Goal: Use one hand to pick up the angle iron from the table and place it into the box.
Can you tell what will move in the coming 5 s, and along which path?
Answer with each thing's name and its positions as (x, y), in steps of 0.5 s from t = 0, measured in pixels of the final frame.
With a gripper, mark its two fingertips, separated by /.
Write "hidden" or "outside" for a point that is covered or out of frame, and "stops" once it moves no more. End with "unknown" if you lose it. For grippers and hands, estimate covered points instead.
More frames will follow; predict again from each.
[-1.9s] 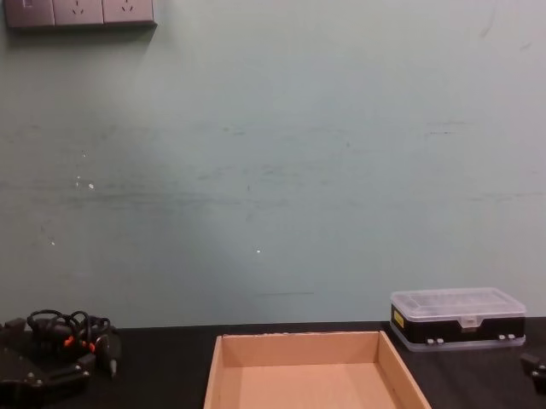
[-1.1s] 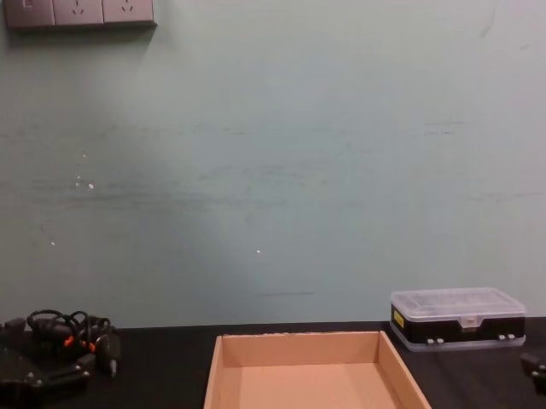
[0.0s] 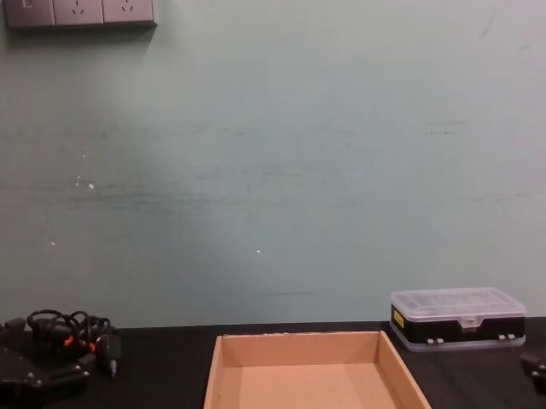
robot's right gripper: (527, 364)/outside (527, 363)/outside (518, 345)/outside (526, 288)/outside (515, 292)/outside outside outside outside outside outside outside

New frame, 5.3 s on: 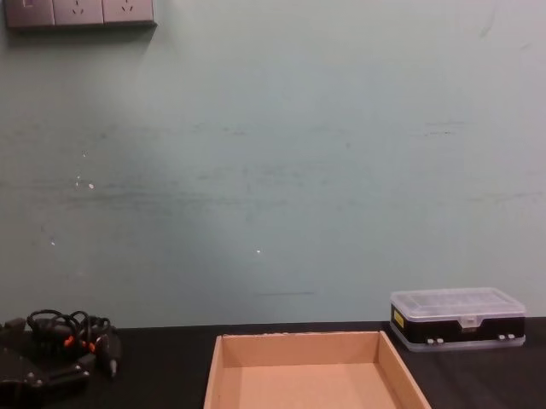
silver angle iron bracket: hidden hidden hidden (493, 406) (506, 291) (458, 299) (412, 317) (369, 349) (371, 373) (372, 389) (372, 399)
robot's right gripper: outside outside outside outside (469, 280)/(491, 259) (441, 271)/(465, 251) (369, 318)/(392, 298) (340, 344)/(362, 326) (343, 371)/(365, 353) (347, 383)/(369, 365) (334, 389)/(367, 360)

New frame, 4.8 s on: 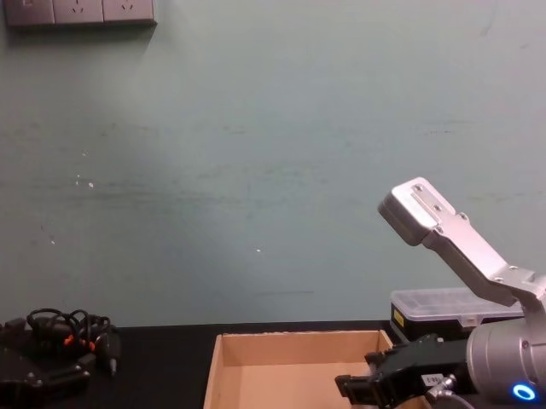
robot's right gripper: (343, 386)/(368, 365) (325, 391)/(371, 352) (329, 368)/(378, 328) (363, 318)/(411, 271) (416, 320)/(459, 264) outside/(489, 334) outside outside outside outside outside

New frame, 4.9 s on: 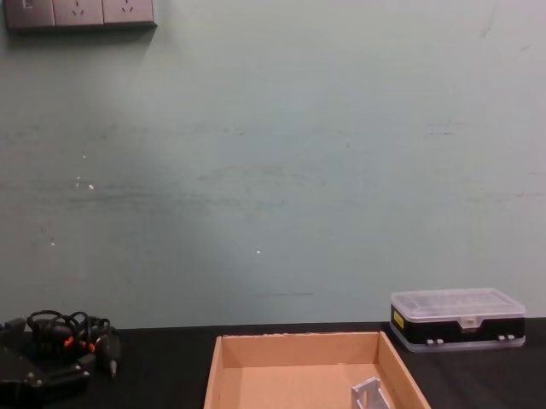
silver angle iron bracket: hidden hidden hidden hidden hidden (461, 407) (423, 366) (385, 325) (345, 353) (314, 376) (312, 384)
robot's right gripper: outside outside outside outside outside outside (453, 307)/(456, 300) (389, 307)/(394, 302) (328, 338)/(333, 334) (313, 365)/(318, 360) (310, 366)/(315, 361)

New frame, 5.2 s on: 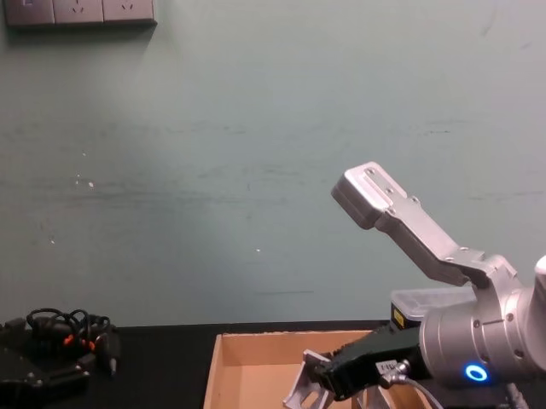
silver angle iron bracket: (311, 387) (317, 400) (317, 405) stops
robot's right gripper: (311, 371)/(317, 367) (317, 387)/(322, 382) (315, 397)/(324, 389) (301, 395)/(334, 368) (325, 355)/(376, 315) (372, 333)/(425, 288) (340, 374)/(395, 311) outside outside outside outside

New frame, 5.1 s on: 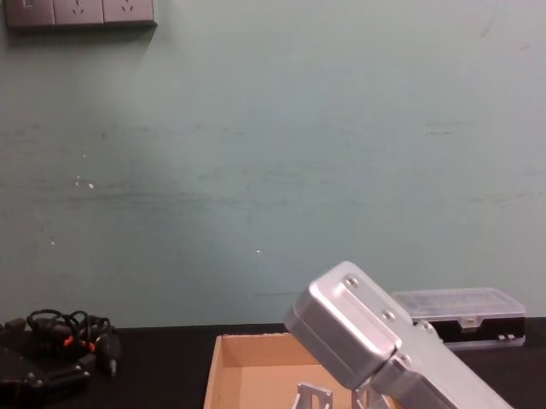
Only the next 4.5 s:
silver angle iron bracket: hidden hidden hidden hidden hidden hidden (390, 344) (417, 333) (381, 314) (339, 318)
robot's right gripper: outside outside outside outside outside outside (379, 327)/(385, 321) (406, 323)/(413, 316) (371, 301)/(377, 296) (324, 308)/(330, 304)

